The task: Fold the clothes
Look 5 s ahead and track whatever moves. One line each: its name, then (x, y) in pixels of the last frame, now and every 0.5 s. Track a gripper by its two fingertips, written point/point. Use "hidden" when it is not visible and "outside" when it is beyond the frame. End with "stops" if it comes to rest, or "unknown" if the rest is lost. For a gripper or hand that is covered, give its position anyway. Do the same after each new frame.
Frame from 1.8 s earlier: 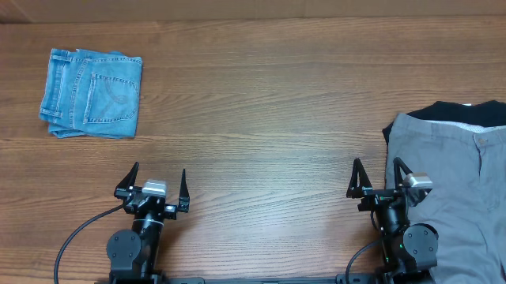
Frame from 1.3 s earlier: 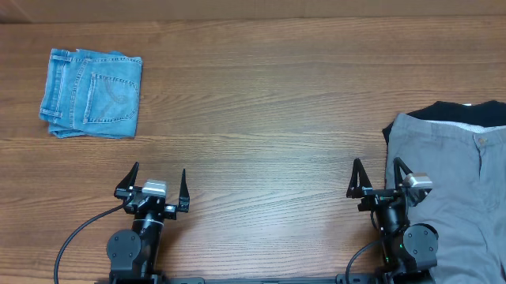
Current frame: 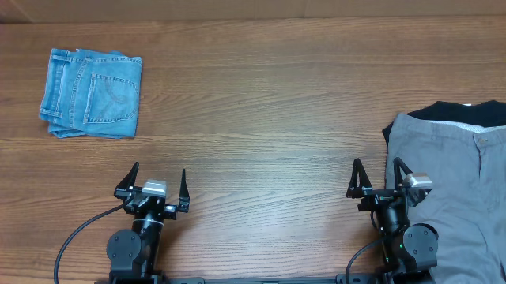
grey shorts: (457, 202) (457, 202) (457, 202) (457, 202) (457, 202) (457, 202) (457, 202) (457, 200) (451, 185) (432, 145) (328, 146)
robot's left gripper: (139, 164)/(183, 170) (139, 164)/(183, 170) (144, 163)/(187, 170) (135, 157)/(181, 165) (136, 119)/(181, 125) (154, 131)/(195, 137) (159, 135)/(198, 139) (161, 136)/(199, 139) (161, 136)/(199, 140) (160, 135)/(199, 139) (107, 94)/(159, 98)
robot's right gripper: (357, 160)/(395, 159) (357, 160)/(395, 159) (349, 163)/(387, 159) (350, 166)/(388, 161) (342, 125)/(383, 130) (380, 104)/(407, 121) (395, 111)/(413, 125) (402, 127)/(403, 127) (428, 101)/(428, 101) (425, 5)/(425, 5) (241, 53)/(266, 49)

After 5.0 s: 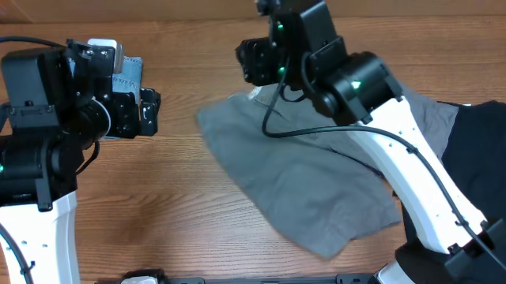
grey shorts: (321, 147) (318, 147) (318, 147) (318, 147) (309, 147) (301, 147) (299, 147) (285, 147) (234, 144) stops
robot's left gripper: (106, 95)/(158, 98) (173, 106)/(206, 114) (200, 110)/(230, 121) (207, 125)/(214, 128) (153, 148)/(153, 148) (157, 104)/(177, 105) (201, 107)/(226, 115) (197, 126)/(197, 126) (129, 116)/(148, 110) (138, 116)/(157, 111) (138, 118)/(157, 114)
robot's right gripper: (245, 51)/(271, 48) (344, 33)/(374, 37) (350, 56)/(382, 63) (351, 64)/(382, 71) (351, 72)/(385, 79) (361, 77)/(396, 89) (362, 80)/(396, 92) (362, 81)/(396, 93) (351, 79)/(385, 91) (341, 126)/(360, 134) (319, 136)/(332, 145)

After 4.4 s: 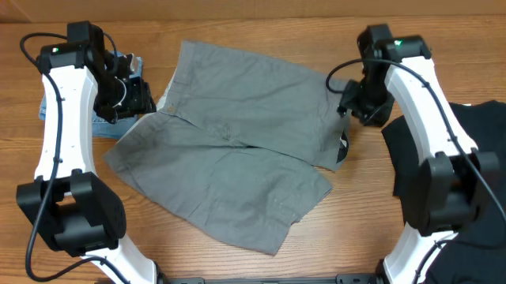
grey shorts: (234, 144) (234, 144) (234, 144) (234, 144) (234, 144) (234, 144) (234, 144) (234, 144) (239, 147) (245, 150) (250, 153)
robot's left gripper: (136, 114)/(156, 110) (138, 117)/(157, 113) (143, 118)/(160, 114) stops
robot's right gripper: (343, 119)/(363, 127) (321, 137)/(335, 146) (323, 132)/(336, 141) (323, 120)/(330, 125) (329, 134)/(329, 134) (343, 148)/(347, 152) (333, 148)/(342, 156) (324, 150)/(327, 153) (348, 160)/(349, 161) (344, 150)/(349, 154) (356, 160)/(356, 160)

